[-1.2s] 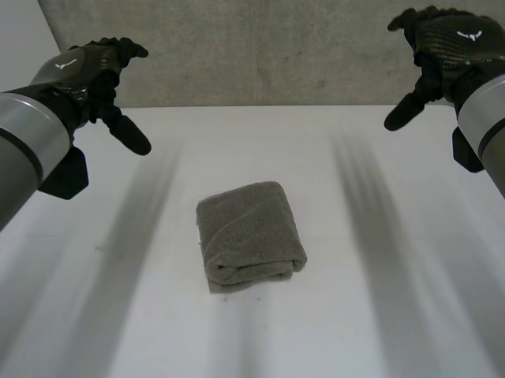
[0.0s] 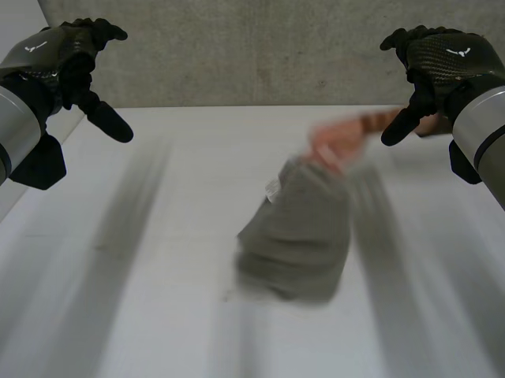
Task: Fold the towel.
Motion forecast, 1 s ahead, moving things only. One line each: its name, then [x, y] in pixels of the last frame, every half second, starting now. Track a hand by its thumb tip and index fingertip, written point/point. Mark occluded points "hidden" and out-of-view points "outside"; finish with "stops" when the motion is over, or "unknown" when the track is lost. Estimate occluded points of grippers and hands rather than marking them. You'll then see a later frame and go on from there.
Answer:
gray towel: [297, 234] [311, 247] [292, 230]
right robot hand: [385, 142]/[381, 48] [382, 143]/[377, 49] [377, 146]/[370, 52]
human hand: [308, 158]/[312, 153] [378, 237]/[385, 238] [286, 180]/[285, 174]

